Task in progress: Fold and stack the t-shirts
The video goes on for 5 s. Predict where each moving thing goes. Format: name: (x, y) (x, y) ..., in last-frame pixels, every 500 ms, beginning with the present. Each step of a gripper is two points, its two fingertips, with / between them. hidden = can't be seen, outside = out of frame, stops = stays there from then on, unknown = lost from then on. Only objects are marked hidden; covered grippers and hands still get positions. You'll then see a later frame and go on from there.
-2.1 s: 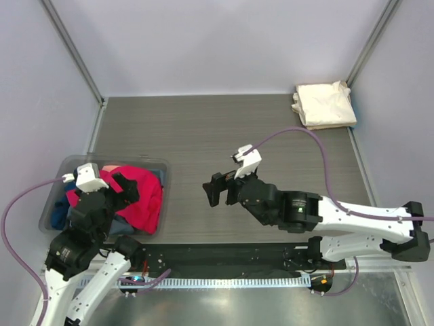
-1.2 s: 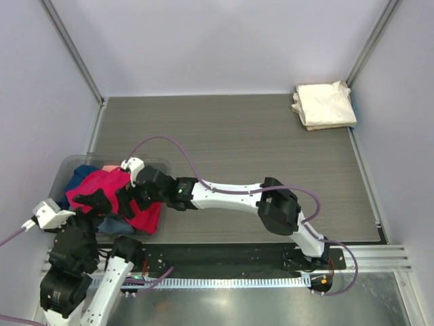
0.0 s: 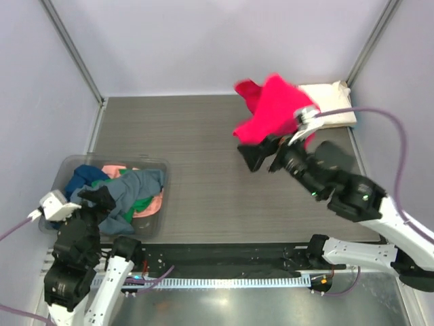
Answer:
red t-shirt: (276, 114) (289, 173) (289, 173) (289, 173) (289, 173) (284, 166) (280, 154) (279, 164) (264, 157) (252, 148) (278, 158)
robot's left gripper: (88, 198)/(105, 185) (120, 178)/(139, 171) (125, 180)/(146, 175) (125, 180)/(146, 174) (125, 180)/(146, 174) (147, 174)/(166, 170) (222, 181)/(239, 184) (247, 182)/(260, 186) (238, 166)/(238, 166) (178, 129)/(178, 129) (158, 107)/(158, 107)
robot's right gripper: (238, 146)/(262, 138) (268, 154)/(297, 157) (274, 131)/(295, 136) (275, 118)/(291, 122) (280, 129)/(281, 130) (280, 94)/(281, 95) (301, 130)/(302, 131) (298, 126)/(298, 126) (305, 125)/(306, 126) (354, 102)/(355, 102) (419, 86)/(420, 87)

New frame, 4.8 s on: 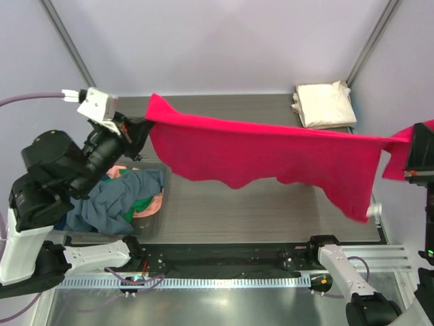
red t-shirt: (281, 156) (267, 163) (244, 171) (243, 170) (243, 168) stops
clear plastic bin of clothes: (106, 196) (106, 196) (106, 196) (105, 197) (104, 198) (104, 198) (104, 198) (104, 198) (104, 198) (107, 193) (114, 181)
robot's left gripper: (156, 117)/(156, 117) (177, 116)/(180, 116) (173, 134)/(188, 134) (194, 175)/(206, 175) (182, 169)/(192, 167) (175, 164)/(184, 161) (169, 164)/(185, 161) (115, 216)/(130, 194) (105, 180)/(118, 158) (115, 168)/(126, 151) (136, 156)/(138, 154)
robot's right gripper: (420, 118)/(421, 118) (298, 69)/(313, 72) (286, 112)/(308, 117) (272, 143)/(290, 149) (265, 127)/(281, 132) (257, 117)/(274, 120) (255, 113)/(274, 116) (231, 156)/(250, 155) (230, 168)/(249, 164) (231, 170)/(249, 166) (231, 171)/(250, 167)

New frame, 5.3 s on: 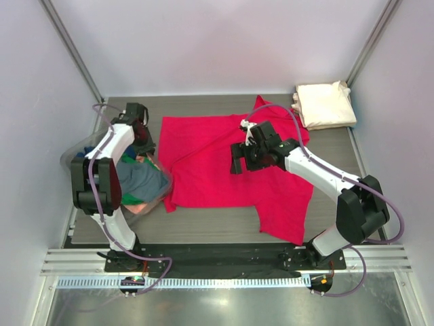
clear plastic bin of clothes: (117, 175) (102, 149) (106, 149) stops
robot's left gripper: (149, 155)/(152, 154) (137, 150)/(140, 151) (133, 143)/(150, 142) (161, 222)/(171, 218) (170, 210)/(178, 205) (154, 211)/(163, 204) (156, 215)/(164, 208) (167, 205)/(168, 205) (145, 195)/(145, 195) stops
robot's right gripper: (231, 171)/(250, 167) (230, 172)/(249, 168) (239, 168)/(261, 166) (265, 173)/(287, 178) (266, 178)/(289, 184) (267, 180)/(289, 185) (266, 180)/(289, 185) (267, 181)/(290, 186) (268, 207)/(289, 218) (260, 184)/(282, 192) (273, 207)/(289, 216)

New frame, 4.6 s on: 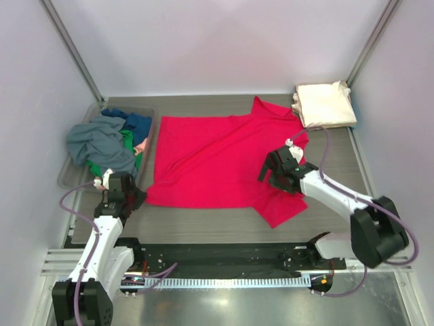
red t-shirt: (237, 162) (237, 162) (237, 162) (237, 162) (238, 159) (234, 158) (237, 154) (238, 151) stops
robot's left gripper: (145, 195)/(145, 195) (147, 195)/(147, 195) (147, 195)/(147, 195) (150, 195)/(150, 195) (147, 190)/(147, 190) (152, 188)/(152, 188) (155, 167)/(155, 167) (159, 159)/(159, 159) (149, 153)/(160, 143) (153, 188)/(163, 179) (155, 180)/(164, 171)
robot's right gripper: (261, 179)/(283, 188) (273, 214)/(287, 222) (280, 218)/(282, 220) (283, 211)/(284, 211) (301, 206)/(301, 206) (297, 190)/(297, 190) (295, 160)/(295, 160) (291, 145)/(291, 145) (290, 138)/(310, 143) (306, 180)/(316, 193) (309, 182)/(311, 185)

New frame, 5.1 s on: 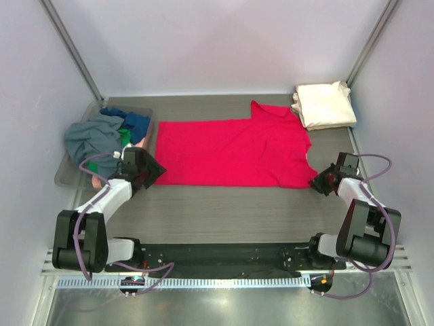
red t-shirt: (238, 150) (239, 150) (239, 151) (238, 155) (237, 168) (237, 173) stops
robot's left gripper: (155, 179)/(164, 170) (156, 181)/(165, 173) (163, 183)/(163, 183) (156, 177)/(156, 177) (153, 203)/(156, 200) (140, 187)/(154, 178) stops
robot's right gripper: (310, 183)/(312, 185) (315, 178)/(316, 179) (317, 178)/(318, 179) (323, 173)/(324, 174) (321, 178)/(330, 195) (297, 146)/(310, 159) (276, 117)/(286, 123) (270, 116)/(279, 121) (270, 123)/(278, 127) (269, 126)/(270, 126) (276, 113)/(276, 114)

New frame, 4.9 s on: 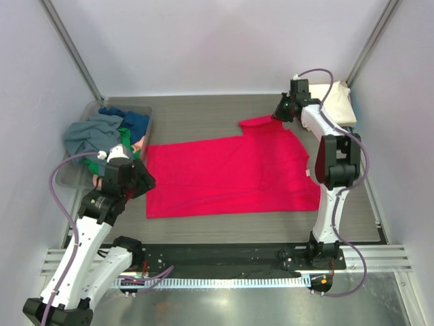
red t-shirt: (237, 173) (233, 179) (233, 184) (233, 185) (233, 185) (233, 185) (233, 185) (234, 175) (236, 171) (237, 169) (239, 178)
robot's left gripper: (140, 185)/(154, 179) (140, 185)/(153, 178) (156, 162)/(168, 157) (166, 142)/(177, 137) (168, 150)/(178, 146) (169, 145)/(177, 142) (173, 144)/(173, 144) (169, 130)/(169, 130) (159, 121)/(159, 121) (155, 132)/(155, 132) (152, 147)/(152, 147)
robot's right gripper: (272, 117)/(273, 117) (284, 150)/(284, 150) (313, 164)/(313, 164) (313, 162)/(314, 162) (311, 160)/(312, 160) (310, 160)/(310, 160) (309, 160)/(309, 160) (312, 138)/(313, 138) (304, 109)/(304, 109) (301, 132)/(301, 132) (307, 152)/(307, 152)

